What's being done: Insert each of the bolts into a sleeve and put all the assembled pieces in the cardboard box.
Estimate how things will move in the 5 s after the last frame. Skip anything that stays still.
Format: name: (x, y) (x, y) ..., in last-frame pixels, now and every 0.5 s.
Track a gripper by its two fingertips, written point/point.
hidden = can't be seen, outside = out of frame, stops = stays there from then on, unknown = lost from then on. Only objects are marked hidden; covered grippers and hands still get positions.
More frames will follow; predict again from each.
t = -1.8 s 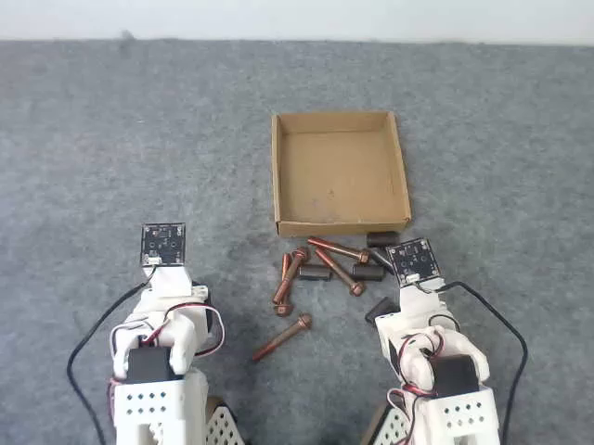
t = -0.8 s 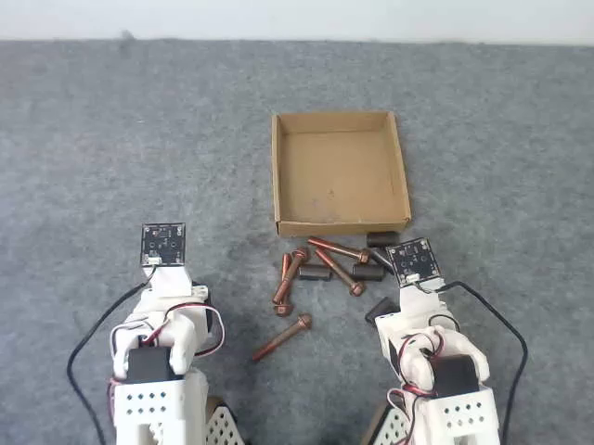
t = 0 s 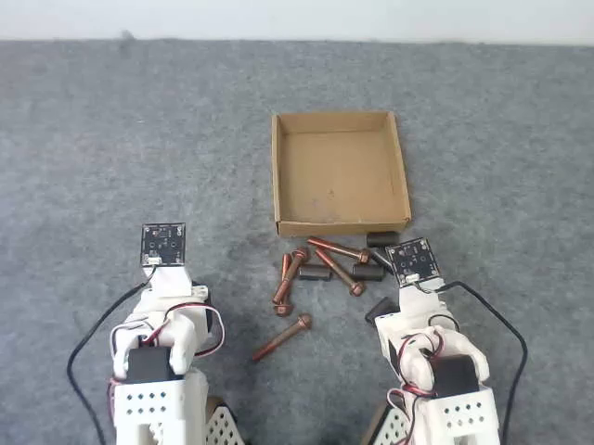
left gripper: (188, 293)/(195, 293) (188, 293)/(195, 293) (188, 293)/(195, 293) (188, 293)/(195, 293) (194, 292)/(200, 292) (200, 273)/(207, 274) (203, 244)/(210, 244) (215, 240)/(224, 242) (265, 253)/(281, 260) (273, 256)/(297, 265) (281, 256)/(303, 267)
right gripper: (392, 309)/(398, 307) (397, 297)/(403, 295) (400, 288)/(407, 286) (401, 283)/(407, 282) (407, 285)/(413, 284) (414, 293)/(421, 293) (417, 301)/(424, 301) (420, 300)/(426, 300) (421, 300)/(427, 300) stops

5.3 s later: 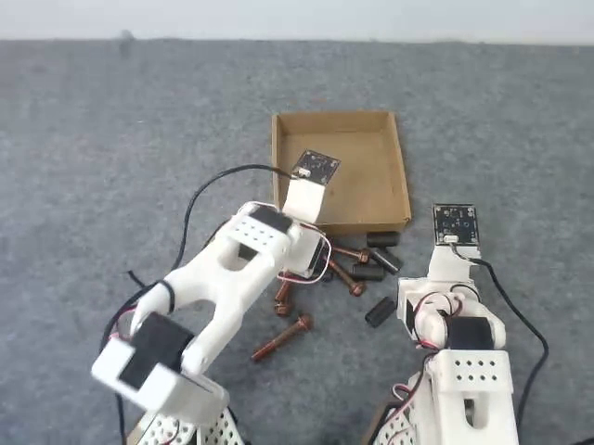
copper bolt: (291, 275) (287, 269) (266, 267) (228, 260) (205, 254) (210, 255) (215, 260) stops
copper bolt: (284, 286) (282, 286) (273, 286) (267, 288) stops
left gripper: (286, 259)/(306, 270) (290, 256)/(302, 265) (272, 253)/(282, 261) (230, 247)/(241, 251) (202, 242)/(213, 243) (204, 242)/(219, 243) (206, 243)/(227, 244) stops
right gripper: (424, 298)/(431, 298) (424, 298)/(431, 298) (424, 298)/(431, 298) (424, 298)/(430, 298) (423, 298)/(430, 298) (423, 299)/(429, 298) (418, 300)/(424, 299) (403, 300)/(410, 298) (382, 300)/(392, 297) (379, 302)/(398, 297) (381, 304)/(408, 297)

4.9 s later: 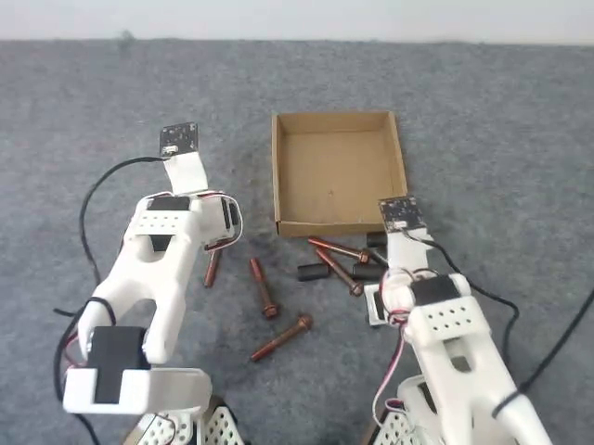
right gripper: (381, 303)/(407, 297) (385, 305)/(412, 300) (386, 305)/(413, 300) (386, 306)/(413, 299) (395, 299)/(422, 297) (378, 306)/(405, 297) (371, 311)/(397, 299) (366, 315)/(391, 302) (370, 316)/(392, 305) (373, 315)/(393, 306) (375, 314)/(393, 306)

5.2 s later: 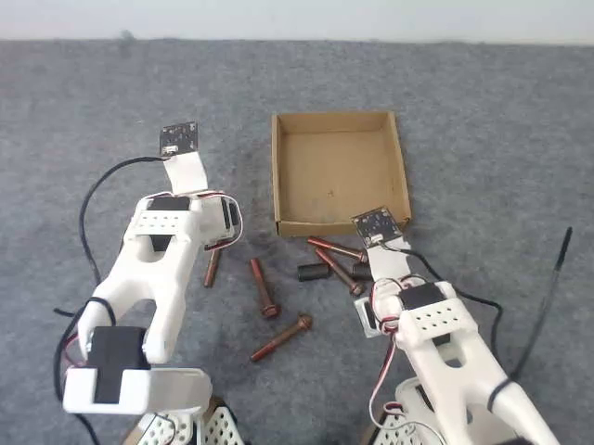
black sleeve: hidden hidden hidden hidden hidden hidden hidden (443, 191) (432, 177) (403, 177) (367, 193)
left gripper: (205, 240)/(227, 241) (205, 241)/(227, 242) (205, 242)/(227, 243) (204, 250)/(226, 252) (206, 250)/(223, 252) (206, 250)/(218, 251) (207, 252)/(218, 252) stops
right gripper: (376, 313)/(393, 306) (378, 312)/(394, 305) (386, 311)/(402, 304) (394, 310)/(411, 303) (395, 310)/(412, 303) (399, 307)/(416, 302) (420, 277)/(438, 274) (433, 217)/(451, 217) (423, 173)/(442, 174) (394, 174)/(414, 173) (359, 190)/(378, 187)

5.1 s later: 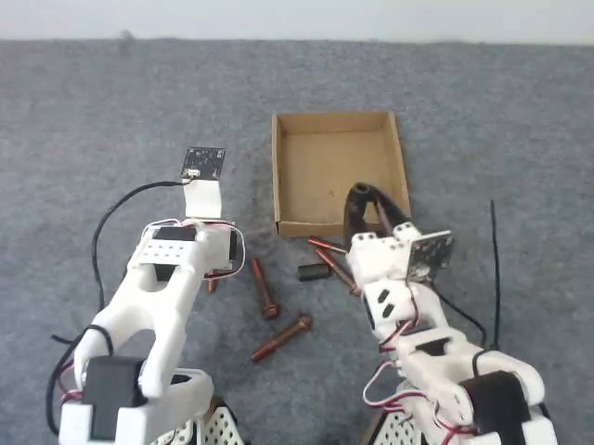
copper bolt: (213, 264) (234, 222) (255, 179) (263, 181) (270, 182) (276, 186) (281, 196) stops
black sleeve: (360, 196) (342, 210) (325, 225) (312, 233) (299, 240) (289, 246) (290, 245) (295, 240) (296, 236) (300, 229) (303, 225)
left gripper: (208, 255)/(219, 256) (226, 207)/(238, 208) (244, 159)/(256, 159) (252, 162)/(265, 163) (260, 164)/(275, 167) (266, 168)/(282, 172) (271, 178)/(287, 182) stops
right gripper: (352, 194)/(371, 190) (334, 209)/(353, 205) (316, 224)/(334, 220) (303, 233)/(321, 227) (291, 241)/(308, 234) (281, 247)/(297, 240) (283, 246)/(299, 239) (287, 241)/(303, 235) (288, 237)/(305, 230) (292, 229)/(308, 223) (294, 225)/(311, 219)

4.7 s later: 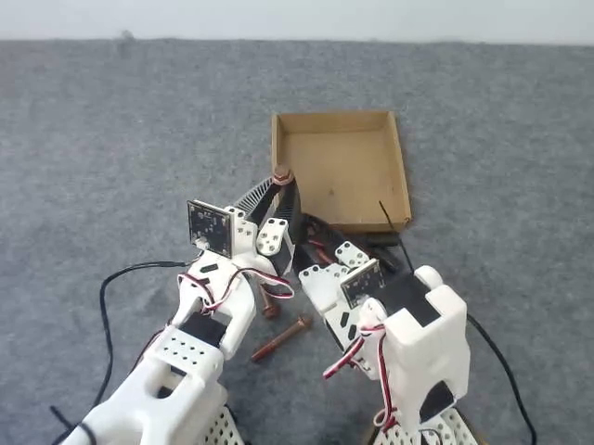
copper bolt: (285, 196) (286, 197) (290, 206) (298, 217) (306, 227) (312, 231) (316, 230) (322, 228) (331, 198) (352, 158) hidden
black sleeve: (303, 225) (303, 225) (307, 223) (309, 223) (311, 223) (314, 224) (317, 225) (322, 223) (331, 191) (352, 149) hidden
left gripper: (276, 178)/(291, 182) (277, 180)/(292, 183) (281, 187)/(298, 192) (284, 192)/(312, 200) (287, 197)/(326, 209) (266, 200)/(298, 209) (226, 200)/(237, 202) (193, 225)/(199, 225) (195, 242)/(201, 242) stops
right gripper: (294, 225)/(311, 219) (295, 225)/(312, 218) (298, 222)/(315, 216) (300, 222)/(318, 215) (303, 222)/(320, 214) (305, 222)/(323, 215) (308, 222)/(327, 216) (313, 220)/(332, 213) (322, 190)/(341, 183) (347, 149)/(365, 145) (366, 159)/(382, 155)

